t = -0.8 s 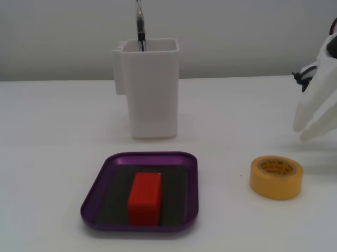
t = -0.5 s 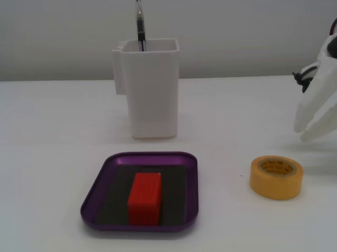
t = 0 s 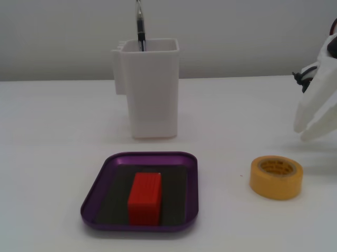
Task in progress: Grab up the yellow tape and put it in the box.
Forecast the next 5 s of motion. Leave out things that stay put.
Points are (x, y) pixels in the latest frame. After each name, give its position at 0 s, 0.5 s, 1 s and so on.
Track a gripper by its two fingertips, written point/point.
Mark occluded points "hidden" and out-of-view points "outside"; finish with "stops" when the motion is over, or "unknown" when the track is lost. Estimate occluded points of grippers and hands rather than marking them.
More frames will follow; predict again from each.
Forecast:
yellow tape roll: (276, 177) (276, 177) (276, 177) (271, 175) (265, 172) (263, 171) (263, 171) (263, 171) (259, 159) (251, 130) (205, 114)
white robot gripper: (298, 131)/(302, 140) (302, 147)/(318, 151) (306, 163)/(334, 163) (297, 166)/(330, 166) (284, 167)/(321, 167) (275, 154)/(314, 155) (267, 145)/(305, 149) (268, 151)/(305, 154) (268, 148)/(300, 152) (258, 128)/(279, 137) (212, 116)/(228, 129)

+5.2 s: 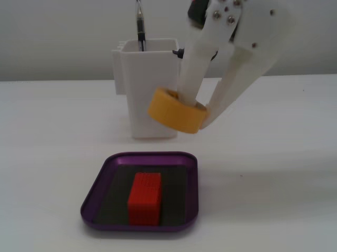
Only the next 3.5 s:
yellow tape roll: (177, 111) (160, 143) (160, 139) (159, 143) (154, 154) (149, 166) stops
white robot gripper: (184, 113)/(200, 128) (166, 145)/(183, 155) (165, 142)/(181, 152) (165, 143)/(181, 153) outside outside (277, 94)/(296, 113) (278, 109)/(297, 127)

